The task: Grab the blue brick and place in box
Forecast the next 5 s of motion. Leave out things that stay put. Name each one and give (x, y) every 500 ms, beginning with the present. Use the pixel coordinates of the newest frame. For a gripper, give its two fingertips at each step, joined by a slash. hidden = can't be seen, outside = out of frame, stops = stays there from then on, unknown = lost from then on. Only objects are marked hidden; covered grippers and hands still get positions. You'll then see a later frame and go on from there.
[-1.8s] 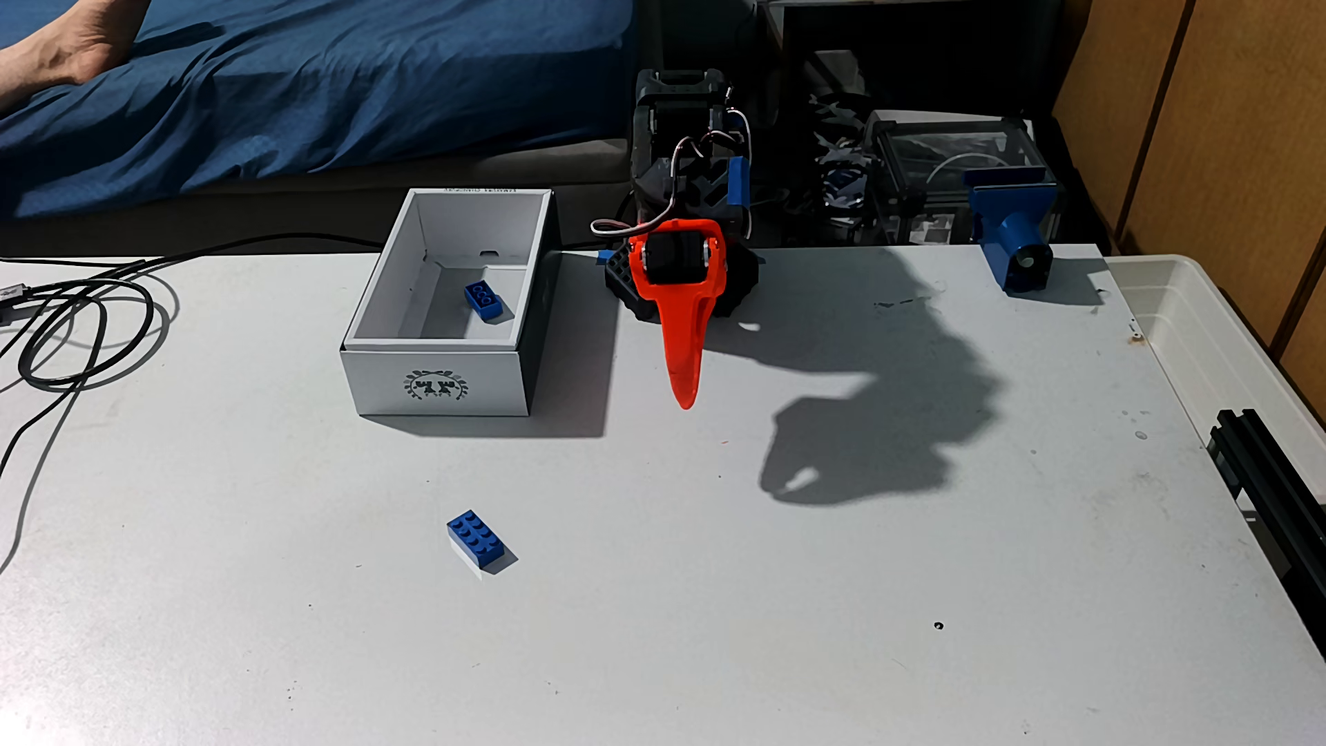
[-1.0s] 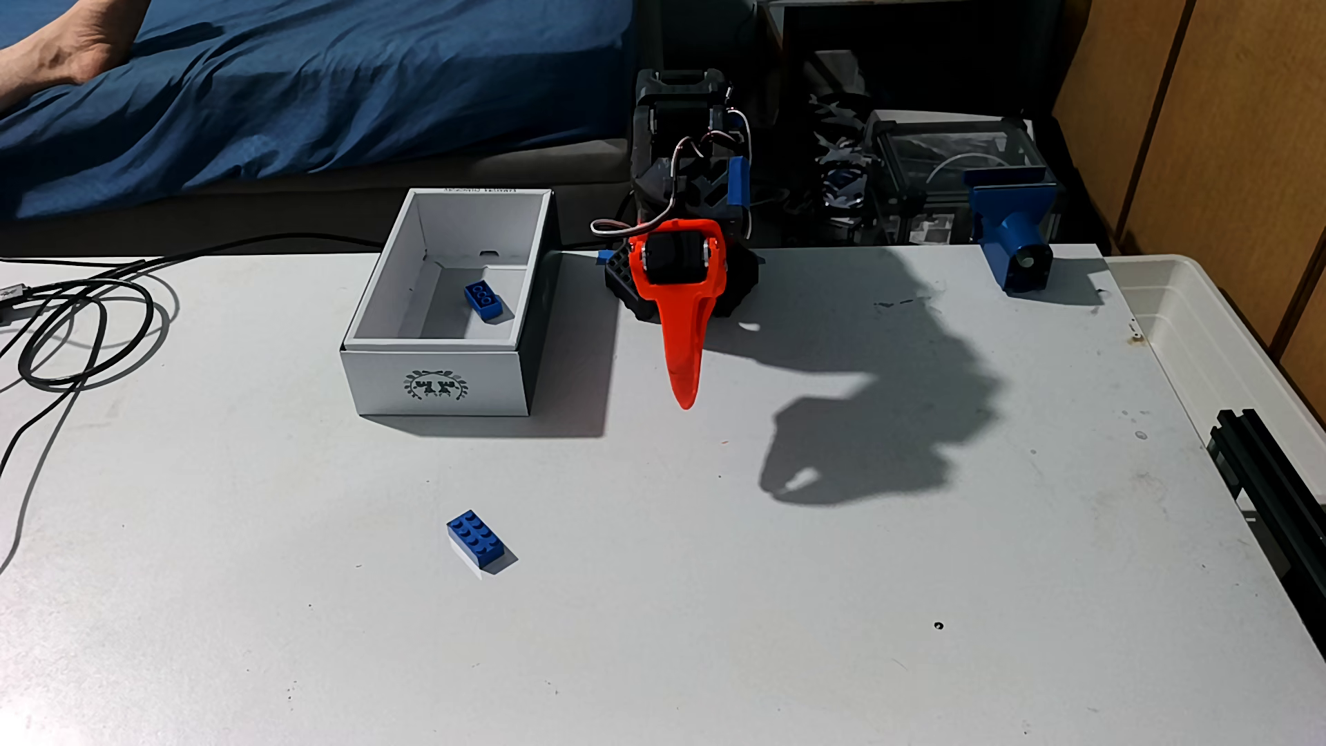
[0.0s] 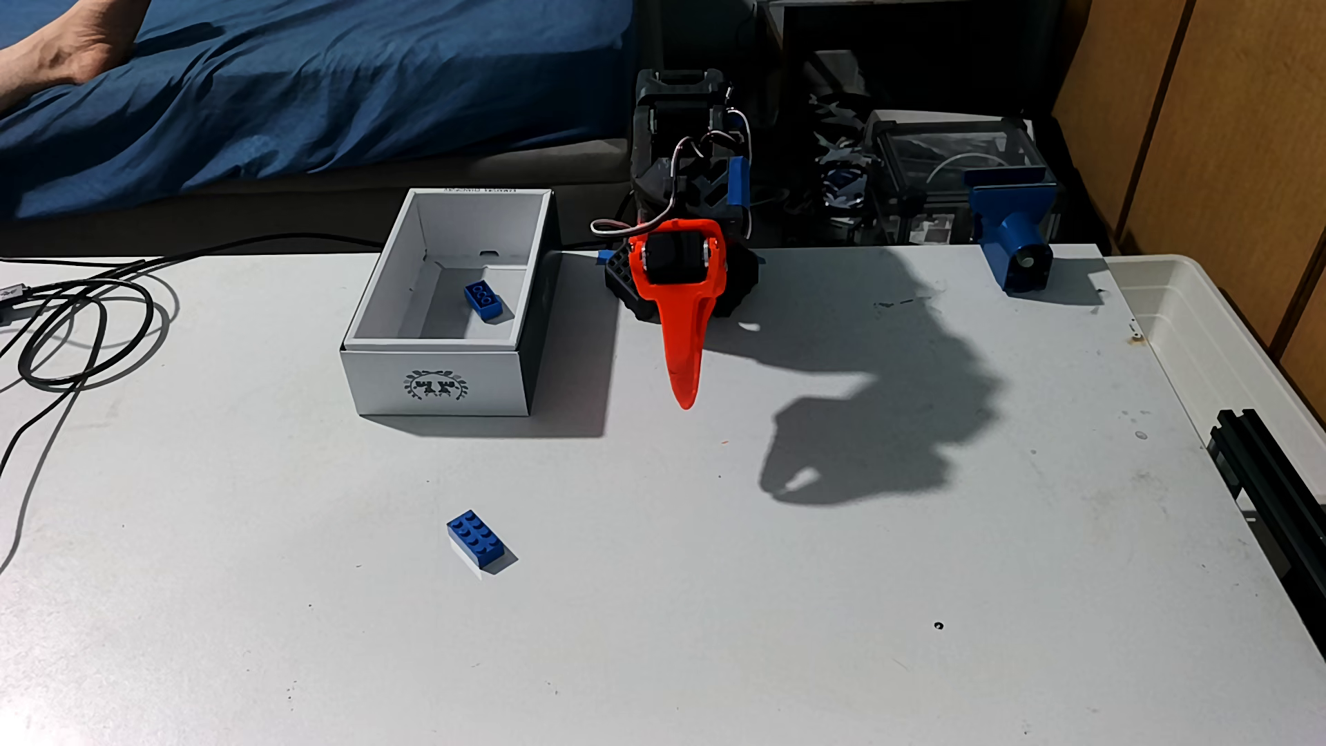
gripper: (686, 409)/(685, 409) (686, 409)/(685, 409) (686, 409)/(685, 409) (686, 409)/(685, 409) (686, 409)/(685, 409) (686, 409)/(685, 409) (686, 409)/(685, 409) (686, 409)/(685, 409) (595, 383)/(595, 382) (486, 291)/(485, 291) (468, 282)/(466, 282)

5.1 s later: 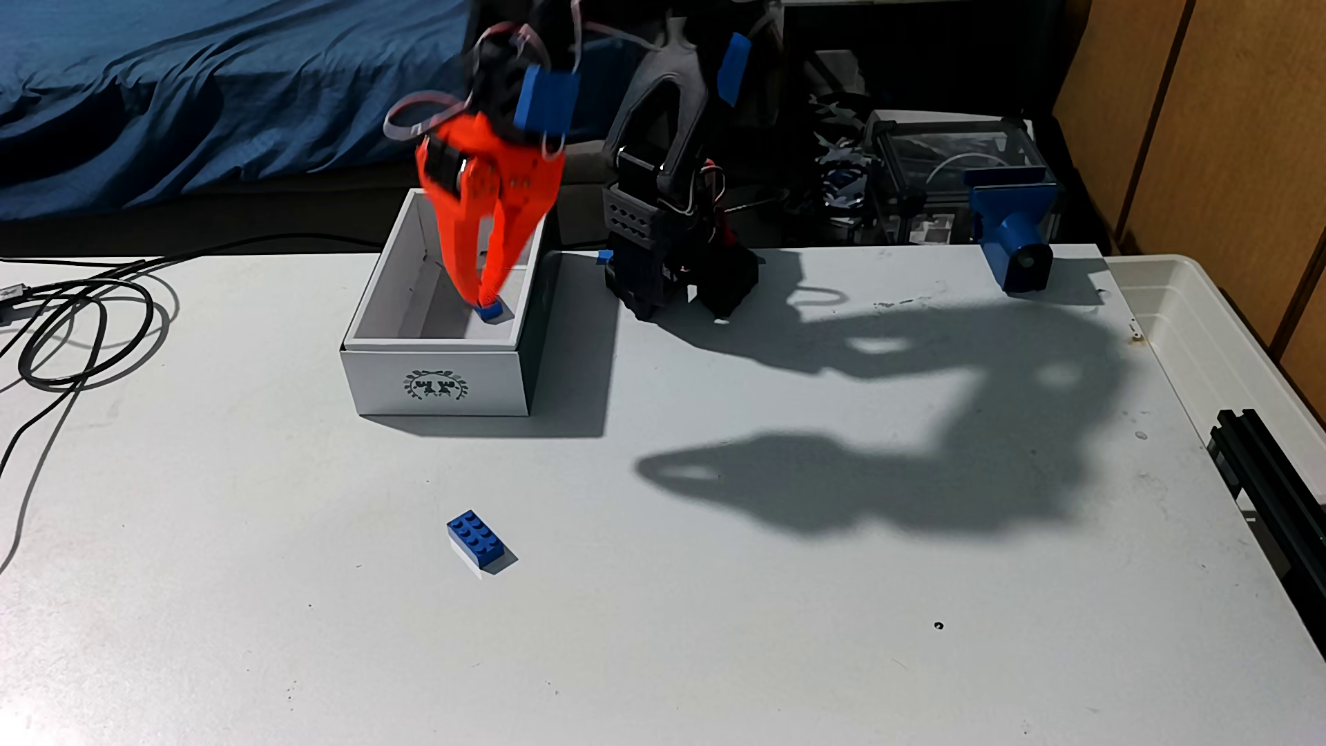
blue brick: (477, 539) (477, 539) (477, 539) (477, 539) (477, 539) (479, 538) (482, 536) (480, 517) (458, 430) (436, 343) (418, 274)
gripper: (475, 307)/(473, 307) (506, 407)/(504, 407) (496, 462)/(494, 463) (470, 486)/(419, 508) (460, 495)/(390, 521) (494, 541)/(427, 573) (494, 545)/(460, 561) (497, 536)/(486, 542) (415, 388)/(402, 393) (392, 299)/(380, 303) (438, 286)/(423, 294)

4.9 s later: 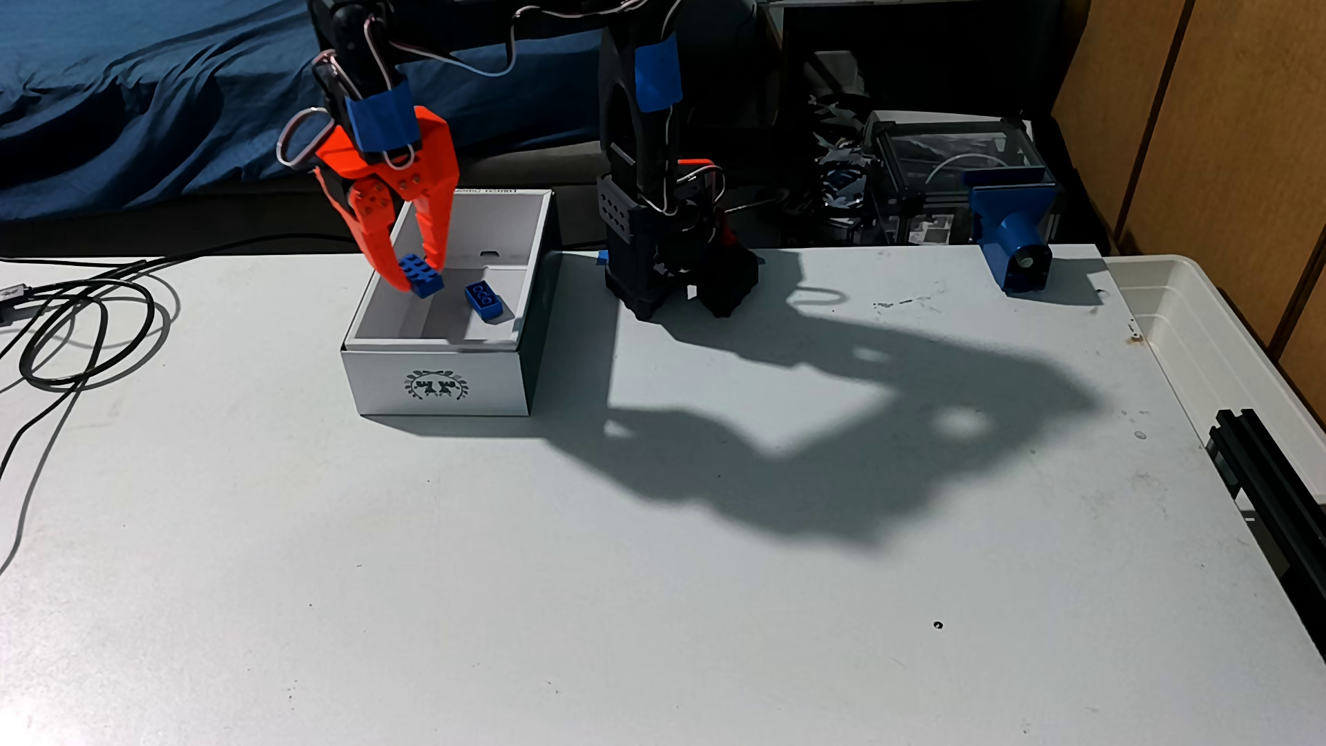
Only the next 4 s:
gripper: (432, 279)/(418, 286) (451, 293)/(435, 300) (427, 243)/(410, 245) (461, 260)/(447, 254) (591, 383)/(584, 376) (732, 421)/(731, 418) stops

